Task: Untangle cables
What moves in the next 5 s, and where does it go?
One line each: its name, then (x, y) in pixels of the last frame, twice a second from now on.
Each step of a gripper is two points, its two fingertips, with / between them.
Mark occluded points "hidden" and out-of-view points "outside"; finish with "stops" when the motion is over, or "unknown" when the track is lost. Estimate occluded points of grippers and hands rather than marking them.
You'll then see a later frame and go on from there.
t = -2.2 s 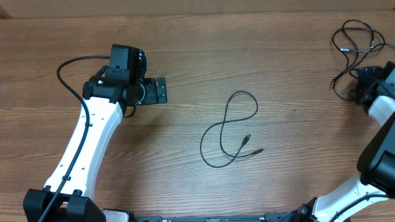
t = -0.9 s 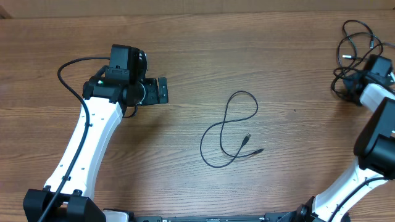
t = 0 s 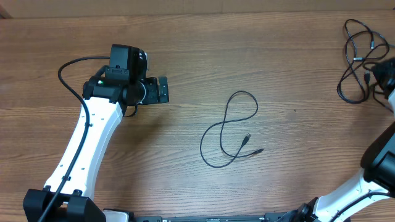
black cable with silver plugs: (361, 53) (361, 53) (361, 53) (361, 53) (359, 52) (354, 48) (349, 45) (345, 43) (341, 41) stops
robot's right gripper: (384, 69)/(384, 69) (363, 62)/(363, 62) (348, 81)/(357, 93) (355, 94)/(362, 108) (353, 98)/(358, 108) (354, 102)/(354, 102) (334, 78)/(334, 78) (317, 71)/(317, 71) (307, 58)/(324, 78) (261, 69)/(282, 84) (231, 107)/(258, 118)

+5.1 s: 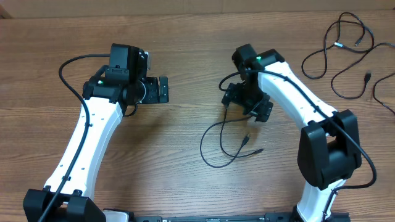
thin black USB cable: (230, 131) (231, 132) (232, 135) (233, 138) (235, 122) (236, 110) (236, 110) (236, 110) (236, 110) (236, 110) (234, 107)
robot's right gripper: (227, 109)/(255, 119) (217, 120)/(240, 128) (219, 125)/(238, 133) (225, 127)/(225, 127) (255, 73)/(255, 73) (298, 48)/(309, 55) (255, 48)/(276, 60) (225, 59)/(241, 66) (225, 70)/(241, 78) (229, 65)/(244, 73) (226, 55)/(241, 63)

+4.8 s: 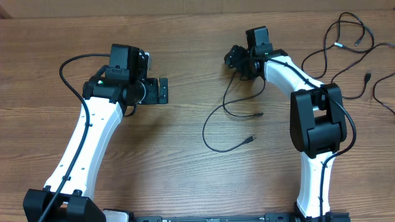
thin black USB cable: (235, 109) (232, 104) (231, 103) (248, 79) (296, 52) (380, 68) hidden hidden hidden hidden hidden
robot's left gripper: (136, 91)/(166, 90) (136, 91)/(166, 90) (136, 90)/(166, 89) (136, 88)/(167, 87) (137, 83)/(167, 82) (137, 82)/(167, 82) (137, 82)/(167, 81) (137, 81)/(168, 80) (138, 84)/(168, 82) stops
robot's right gripper: (227, 59)/(243, 67) (233, 60)/(233, 60) (235, 62)/(235, 62) (260, 29)/(260, 29) outside outside outside outside outside outside outside

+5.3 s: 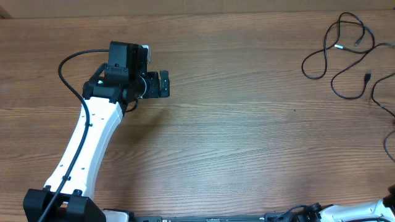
thin black USB cable: (389, 146) (379, 142) (377, 141) (377, 141) (377, 141) (377, 141) (377, 141) (377, 141) (377, 141) hidden hidden
thick black USB cable: (367, 77) (367, 77) (367, 77) (367, 77) (367, 77) (367, 77) (367, 76) (365, 73) (359, 69) (355, 66) (350, 65)
robot's right gripper: outside outside outside outside (394, 78)/(388, 110) (386, 89)/(376, 116) (387, 90)/(380, 109) (385, 79)/(385, 79) (366, 81)/(366, 81) (360, 57)/(360, 57) (334, 64)/(334, 64)

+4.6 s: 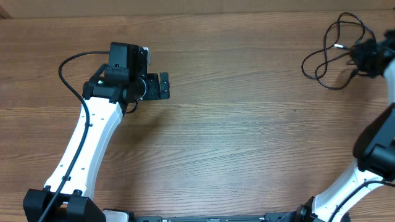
thick black USB cable: (354, 65) (349, 65) (346, 64) (366, 77) (372, 80) stops
robot's right gripper: (352, 55)/(352, 55) (331, 74)/(331, 74) (331, 80)/(331, 80) (380, 103)/(380, 103) (382, 102)/(383, 105) (381, 57)/outside (339, 40)/(361, 52) (380, 78)/(390, 87) (376, 62)/(390, 87) (382, 48)/outside (377, 5)/outside

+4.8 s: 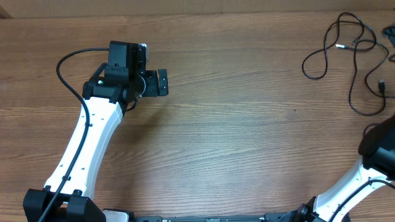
black cable with silver plugs: (341, 41) (341, 41) (341, 41) (340, 41) (336, 40) (330, 39) (323, 38) (318, 38) stops
robot's right gripper: (389, 29)/outside (345, 23)/(361, 39) (328, 44)/(339, 55) (325, 42)/(337, 53) (322, 47)/(322, 47) (297, 40)/(297, 40) (294, 41)/(294, 41) (302, 42)/(303, 43) (295, 35)/(315, 49) outside outside

